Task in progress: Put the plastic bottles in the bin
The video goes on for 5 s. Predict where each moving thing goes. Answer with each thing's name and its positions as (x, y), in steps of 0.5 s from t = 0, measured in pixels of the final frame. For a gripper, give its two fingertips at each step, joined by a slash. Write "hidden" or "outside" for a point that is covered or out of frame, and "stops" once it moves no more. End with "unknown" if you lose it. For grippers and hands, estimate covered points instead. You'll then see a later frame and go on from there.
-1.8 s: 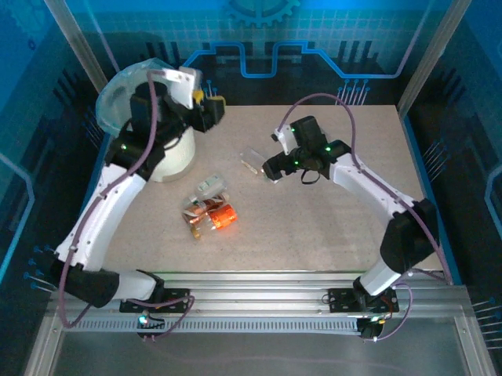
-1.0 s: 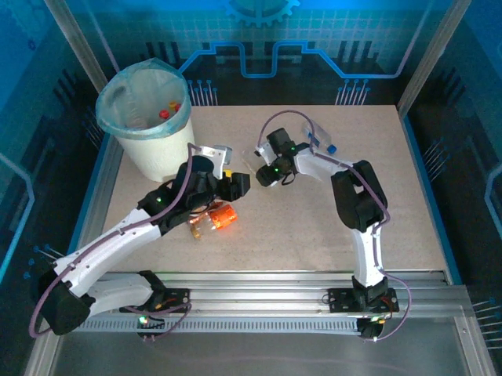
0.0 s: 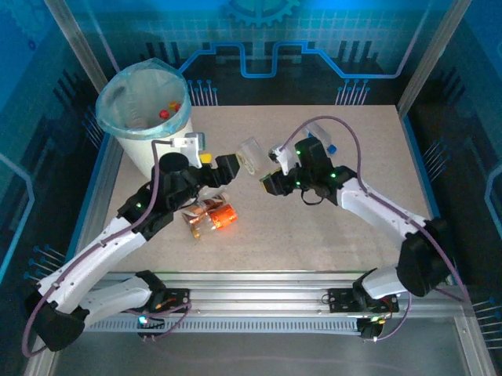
clear plastic bottle: (257, 162) (253, 164) (248, 166) (237, 161) (199, 128) (160, 96) (159, 100) (157, 105) (156, 109) stops
robot's left gripper: (212, 156)/(236, 156) (222, 157)/(241, 156) (222, 161)/(242, 157) (231, 161)/(244, 158) (209, 150)/(222, 146) (136, 83)/(159, 82) (133, 63)/(157, 65) (134, 68)/(157, 74) (139, 70)/(166, 79) (137, 62)/(163, 67) (191, 84)/(217, 93)
robot's right gripper: (264, 182)/(270, 178) (254, 192)/(259, 187) (252, 191)/(257, 185) (252, 193)/(258, 187) (249, 197)/(265, 178) (245, 190)/(261, 169) (238, 187)/(255, 166) (205, 158)/(224, 137) (200, 157)/(220, 138) (209, 155)/(229, 137) (281, 125)/(306, 115)

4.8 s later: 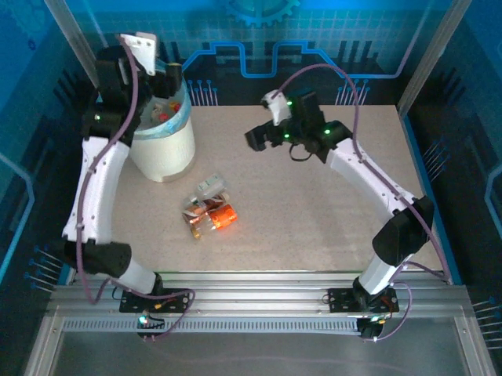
clear bottle with blue cap: hidden (318, 136) (318, 136) (317, 141) (287, 150) (249, 160) (245, 164) (241, 165) (200, 132) (131, 85) (144, 114)
robot's left gripper: (147, 62)/(175, 66) (250, 125)/(270, 137) (286, 155)/(304, 166) (278, 155)/(297, 166) (243, 146)/(266, 148) (229, 159)/(247, 157) (227, 163)/(244, 159) (227, 162)/(238, 160) (183, 127)/(198, 125) (107, 76)/(128, 74) (111, 87)/(141, 85)
robot's right gripper: (249, 135)/(273, 122) (301, 135)/(325, 128) (311, 137)/(332, 130) (313, 149)/(324, 146) (283, 155)/(295, 150) (249, 178)/(259, 168) (246, 184)/(255, 173) (242, 187)/(253, 174) (236, 178)/(255, 158) stops

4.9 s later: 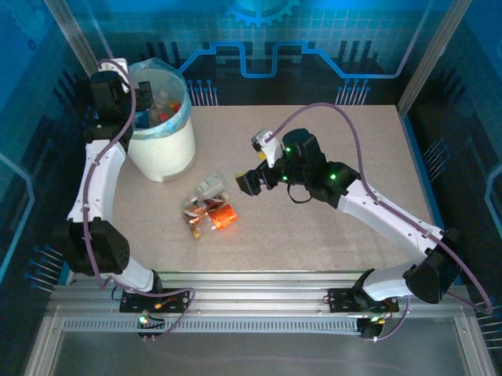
bottle with orange label: (216, 220) (216, 220) (216, 220) (216, 220) (216, 220) (220, 215) (224, 210) (227, 204) (226, 194) (225, 188) (209, 164)
robot's left gripper: (111, 87)/(140, 85) (114, 85)/(142, 83) (123, 88)/(149, 85) (141, 126)/(167, 127) (147, 183)/(170, 181) (145, 189)/(168, 186) (146, 185)/(168, 182) (180, 172)/(194, 170) (204, 178)/(216, 175) (211, 176)/(216, 174) (188, 140)/(196, 138)
robot's right gripper: (238, 177)/(259, 157) (237, 179)/(258, 159) (234, 190)/(251, 166) (233, 236)/(227, 205) (227, 238)/(217, 212) (227, 233)/(220, 216) (232, 232)/(227, 217) (235, 213)/(236, 197) (234, 204)/(237, 187) (235, 204)/(240, 186) (234, 201)/(245, 171)

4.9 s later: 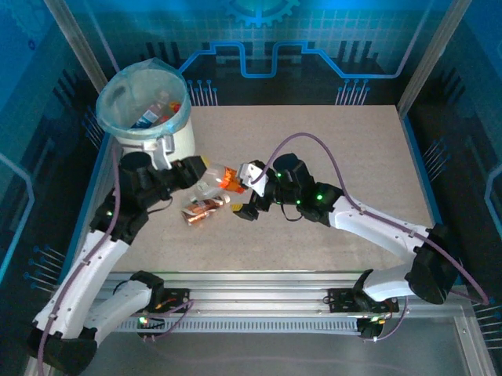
bottle with orange label: (220, 176) (162, 114) (148, 91) (155, 93) (154, 100) (152, 111) (150, 120) stops
robot's left gripper: (199, 162)/(206, 159) (113, 79)/(124, 74) (118, 82)/(126, 73) (116, 80)/(126, 67) (157, 98)/(169, 91) (152, 89)/(164, 82) (159, 104)/(169, 97) (153, 101)/(164, 94) (135, 130)/(150, 126) (147, 184)/(162, 179) (147, 191)/(162, 185)
robot's right gripper: (233, 204)/(244, 174) (238, 199)/(250, 169) (243, 201)/(254, 170) (244, 203)/(255, 172) (239, 208)/(249, 176) (238, 212)/(247, 180) (238, 212)/(247, 180) (232, 210)/(241, 179) (218, 205)/(224, 181) (214, 219)/(212, 199) (211, 218)/(208, 198)

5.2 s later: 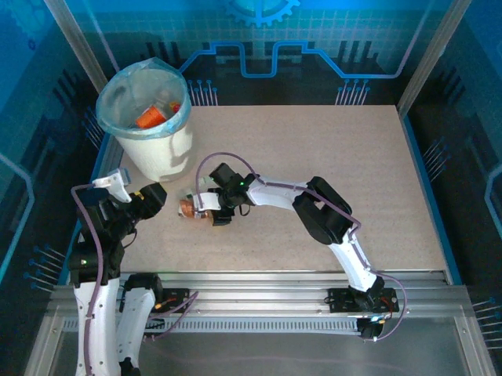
bottle with brown label: (202, 209) (206, 208) (216, 193) (223, 186) (223, 186) (223, 184) (192, 152) (153, 111) (136, 97) (135, 101) (134, 104)
robot's left gripper: (147, 191)/(162, 185) (145, 190)/(163, 182) (172, 174)/(188, 168) (198, 175)/(213, 172) (198, 174)/(213, 170) (205, 172)/(214, 168) (147, 100)/(162, 94) (99, 83)/(109, 70) (104, 89)/(117, 70) (122, 96)/(138, 83) (154, 162)/(175, 161)
robot's right gripper: (213, 221)/(210, 202) (220, 218)/(219, 209) (229, 198)/(231, 188) (235, 200)/(238, 191) (234, 199)/(237, 189) (232, 201)/(238, 185) (235, 192)/(252, 166) (242, 189)/(260, 163) (241, 192)/(258, 165) (221, 190)/(232, 162) (209, 194)/(212, 168)

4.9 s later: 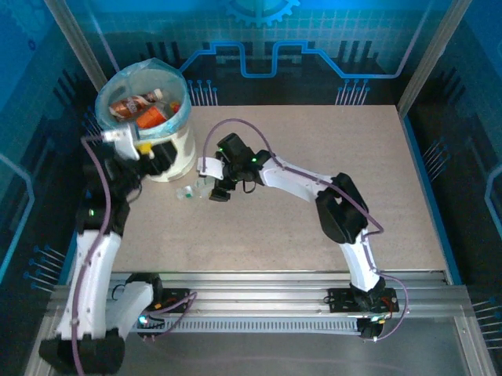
clear bottle with green-white label: (202, 188) (203, 191) (209, 196) (227, 189) (233, 195) (234, 197) (212, 154) (165, 96) (154, 95) (145, 105) (143, 108)
robot's left gripper: (150, 143)/(171, 140) (151, 182)/(173, 181) (147, 181)/(170, 178) (180, 176)/(192, 167) (208, 183)/(217, 177) (214, 184)/(219, 180) (196, 163)/(202, 159) (128, 87)/(135, 80) (120, 97)/(126, 86) (127, 95)/(134, 81) (152, 81)/(163, 72)
robot's right gripper: (211, 194)/(215, 167) (210, 203)/(210, 179) (219, 205)/(218, 191) (239, 205)/(242, 188) (240, 212)/(244, 195) (239, 213)/(243, 196) (238, 205)/(251, 179) (222, 179)/(238, 152) (197, 172)/(212, 143) (196, 177)/(211, 149) (195, 190)/(209, 162)

